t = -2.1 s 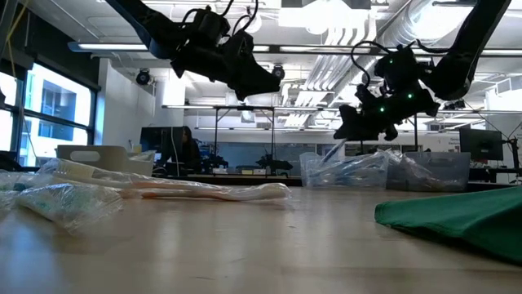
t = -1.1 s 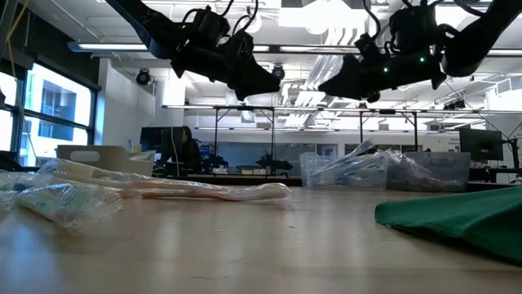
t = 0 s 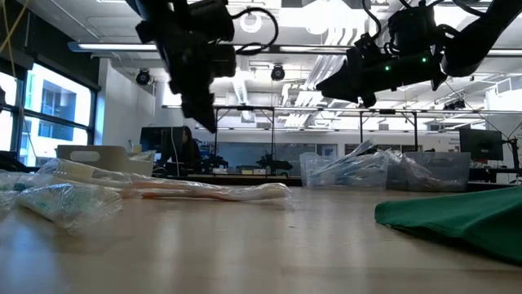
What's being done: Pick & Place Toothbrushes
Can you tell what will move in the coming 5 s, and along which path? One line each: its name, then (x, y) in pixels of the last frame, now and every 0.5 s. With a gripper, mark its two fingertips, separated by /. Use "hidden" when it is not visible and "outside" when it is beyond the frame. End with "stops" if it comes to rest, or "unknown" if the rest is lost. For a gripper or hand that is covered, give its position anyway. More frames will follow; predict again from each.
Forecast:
wrapped orange toothbrush with yellowish head: (140, 182) (140, 182) (140, 182) (142, 184) (143, 186) (145, 187) (146, 188) stops
robot's left gripper: (213, 131)/(212, 123) (179, 128)/(180, 115) (155, 133)/(161, 123) (144, 140)/(150, 133) (134, 171)/(140, 169) (134, 187)/(140, 185) (145, 184)/(151, 177) (145, 196)/(153, 191) (142, 207)/(149, 203) (142, 207)/(143, 206) (136, 207)/(138, 206)
robot's right gripper: (317, 88)/(322, 94) (318, 97)/(323, 102) (322, 111)/(327, 117) (324, 115)/(329, 122) (325, 118)/(330, 124) (327, 123)/(332, 128) stops

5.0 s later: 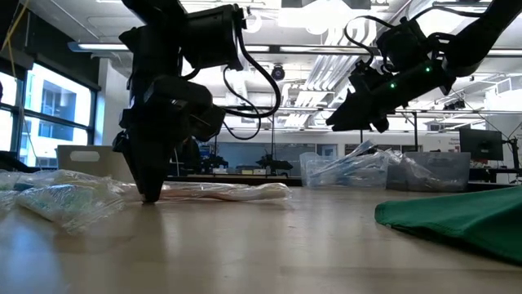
wrapped orange toothbrush with yellowish head: (149, 189) (155, 188) (197, 163) (229, 146) (254, 129) (278, 109) (292, 96) (303, 87) (311, 83) (316, 83) (319, 84)
robot's left gripper: (136, 207)/(138, 206) (136, 204)/(138, 203) (197, 167)/(198, 165) (228, 152)/(230, 151) (254, 133)/(256, 131) (274, 116)/(275, 114) (291, 99)/(292, 98) (306, 92)/(307, 91) (306, 92)/(307, 92) (315, 88)/(316, 87) (319, 91)/(319, 90)
robot's right gripper: (327, 123)/(333, 129) (327, 123)/(333, 129) (328, 125)/(333, 130) (329, 127)/(334, 131) (324, 117)/(329, 120) (316, 88)/(317, 94) (315, 79)/(317, 86) (312, 85)/(314, 93) (312, 71)/(311, 81) (312, 66)/(310, 76) (311, 63)/(310, 68)

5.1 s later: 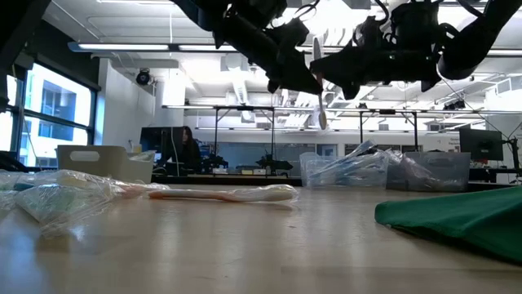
wrapped orange toothbrush with yellowish head: (319, 84) (319, 85) (325, 89) (333, 94) (346, 101) (376, 116) (405, 136) (413, 157) (416, 163) (418, 167) (420, 170)
robot's left gripper: (319, 91)/(319, 91) (318, 92)/(319, 91) (315, 94)/(321, 89) (310, 100)/(315, 96) (297, 89)/(300, 86) (271, 96)/(274, 93) (265, 95)/(268, 91) stops
robot's right gripper: (310, 65)/(310, 69) (310, 69)/(310, 70) (310, 70)/(310, 71) (314, 81)/(314, 82) (335, 89)/(335, 90) (364, 102)/(365, 102) (393, 113)/(395, 113) (399, 131)/(400, 131) (393, 138)/(400, 138) (386, 130)/(400, 130) (373, 91)/(383, 92)

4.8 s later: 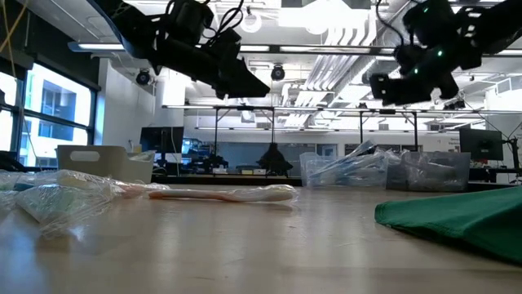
wrapped orange and white toothbrush: (222, 195) (222, 195) (222, 195) (222, 195) (222, 195) (222, 195) (222, 195) (221, 195) (218, 194) (222, 169) (297, 128)
robot's left gripper: (265, 93)/(268, 90) (263, 98)/(266, 95) (263, 102)/(266, 97) (252, 59)/(253, 55) (212, 28)/(211, 26) outside (198, 0)/outside (198, 0)/outside (198, 0)/outside (198, 3)/(197, 0) (198, 16)/(197, 14)
robot's right gripper: (384, 105)/(395, 105) (345, 66)/(350, 70) (338, 53)/(339, 61) (323, 47)/(321, 57) (294, 61)/(291, 71) (250, 132)/(251, 136) (244, 177)/(245, 177) (252, 198)/(253, 196) (254, 199)/(254, 199) (255, 172)/(255, 172) (317, 125)/(317, 125)

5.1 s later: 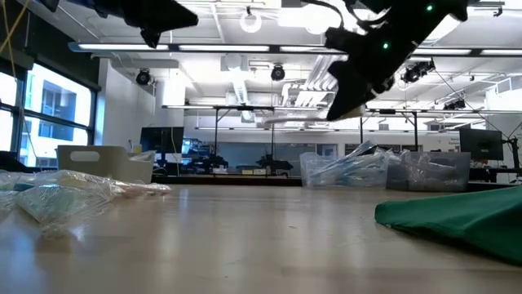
wrapped orange and white toothbrush: (312, 119) (360, 100) (392, 114) (405, 135) (413, 145) (420, 143) (427, 142) (429, 149) (426, 154) (423, 160) (423, 163)
robot's left gripper: (198, 21)/(198, 19) (196, 40)/(196, 40) (190, 52)/(190, 52) (190, 52)/(190, 52) (190, 53)/(190, 52) (189, 55)/(189, 55) (188, 56)/(189, 56) (188, 56)/(189, 56) (186, 61)/(186, 61) stops
robot's right gripper: (329, 119)/(329, 119) (372, 99)/(372, 99) (410, 117)/(410, 117) (415, 131)/(416, 131) (424, 143)/(424, 143) (443, 127)/(443, 127) (449, 129)/(449, 129) (445, 133)/(446, 133) (439, 146)/(440, 145) (423, 146)/(433, 140) (408, 131)/(413, 129)

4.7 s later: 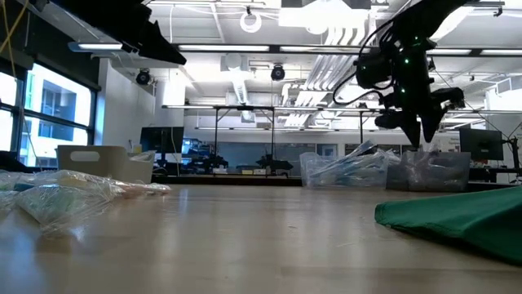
robot's left gripper: (186, 61)/(186, 61) (186, 62)/(186, 61) (183, 66)/(184, 66) (165, 103)/(166, 102) (144, 135)/(146, 133) (124, 136)/(124, 136) (103, 148)/(103, 148) (94, 164)/(107, 162) (84, 191)/(99, 191) (79, 183)/(89, 183) (83, 178)/(84, 178)
robot's right gripper: (421, 146)/(431, 141) (387, 121)/(388, 121) (301, 99)/(301, 99) (297, 101)/(297, 101) (295, 90)/(295, 90) (296, 95)/(296, 95) (296, 97)/(296, 97) (297, 99)/(297, 99) (299, 108)/(299, 108) stops

